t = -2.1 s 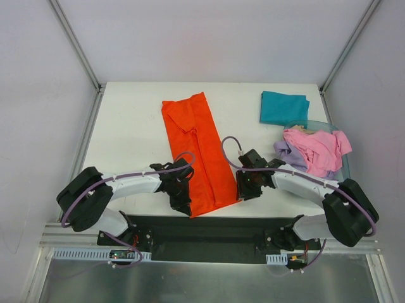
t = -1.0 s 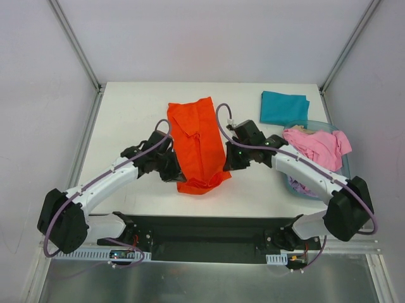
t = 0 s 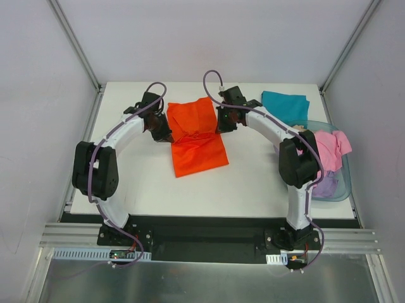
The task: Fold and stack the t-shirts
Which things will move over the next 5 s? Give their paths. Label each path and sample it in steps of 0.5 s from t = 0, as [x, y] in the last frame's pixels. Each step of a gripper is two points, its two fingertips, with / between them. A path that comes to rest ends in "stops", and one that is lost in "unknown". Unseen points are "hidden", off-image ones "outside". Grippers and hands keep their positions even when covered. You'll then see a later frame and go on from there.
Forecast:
robot's left gripper: [173, 140]/[173, 140] [167, 139]/[175, 136] [157, 144]/[177, 137] [160, 148]/[175, 142] [165, 141]/[172, 139] [169, 140]/[174, 137] [160, 141]/[177, 134] [157, 179]/[175, 171] [168, 179]/[176, 175] [176, 171]/[176, 171] [175, 171]/[175, 171]
robot's right gripper: [217, 132]/[217, 132] [214, 132]/[220, 132] [213, 136]/[231, 136] [210, 140]/[227, 139] [211, 130]/[223, 129] [218, 132]/[219, 132] [216, 133]/[230, 133] [221, 166]/[236, 165] [222, 171]/[232, 171] [223, 169]/[226, 169] [220, 168]/[220, 168]

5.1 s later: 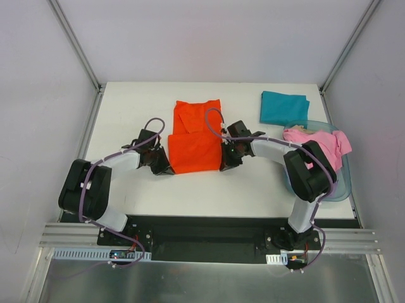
orange t-shirt: [196, 138] [201, 163] [201, 168] [202, 168] [202, 160] [202, 153] [202, 151] [202, 151] [204, 150] [205, 154] [205, 162]
robot's left gripper: [174, 172]/[174, 172] [165, 178]/[166, 178] [171, 155]/[171, 155] [177, 148]/[177, 148] [180, 135]/[180, 135] [183, 130]/[183, 130] [174, 131]/[189, 125] [180, 130]/[197, 123] [187, 141]/[202, 133] [185, 152]/[200, 144] [174, 156]/[192, 150]
robot's right gripper: [221, 170]/[221, 170] [223, 193]/[223, 193] [227, 184]/[227, 184] [232, 176]/[232, 176] [233, 157]/[233, 157] [232, 147]/[232, 147] [227, 139]/[241, 141] [205, 157]/[219, 155] [207, 160]/[220, 163] [211, 165]/[224, 168] [218, 163]/[235, 158]

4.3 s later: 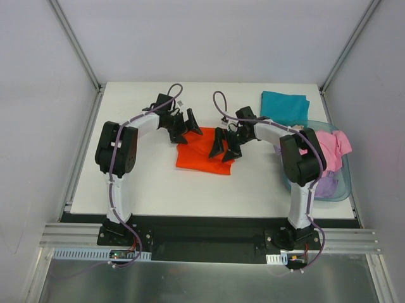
orange t-shirt: [205, 150] [205, 158] [206, 166] [207, 165] [208, 159] [210, 153] [229, 128] [250, 107] [259, 101] [264, 95] [269, 96]
robot's left gripper: [187, 143]/[202, 134] [182, 159]/[199, 153] [160, 157]/[180, 151] [148, 159]/[169, 153] [148, 163]/[170, 157] [150, 163]/[171, 157] [151, 162]/[172, 156] [150, 158]/[172, 152] stops
robot's right gripper: [210, 158]/[222, 161] [210, 177]/[225, 177] [231, 144]/[251, 142] [225, 164]/[239, 163] [224, 166]/[231, 165] [226, 151]/[226, 151] [247, 113]/[247, 113] [267, 91]/[267, 91] [277, 85]/[277, 85] [280, 78]/[281, 78] [286, 79]/[286, 79]

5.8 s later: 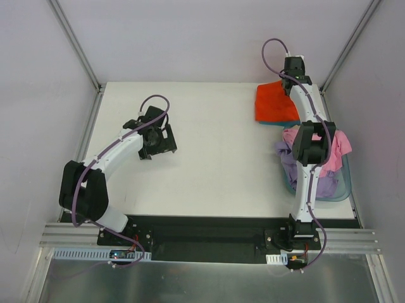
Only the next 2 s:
robot's left gripper: [151, 157]/[172, 151] [151, 155]/[172, 149] [141, 153]/[163, 145] [142, 167]/[163, 159] [146, 165]/[166, 156]
robot's right gripper: [296, 93]/[301, 93] [290, 95]/[311, 95] [287, 107]/[311, 112] [259, 156]/[280, 155] [256, 160]/[277, 159]

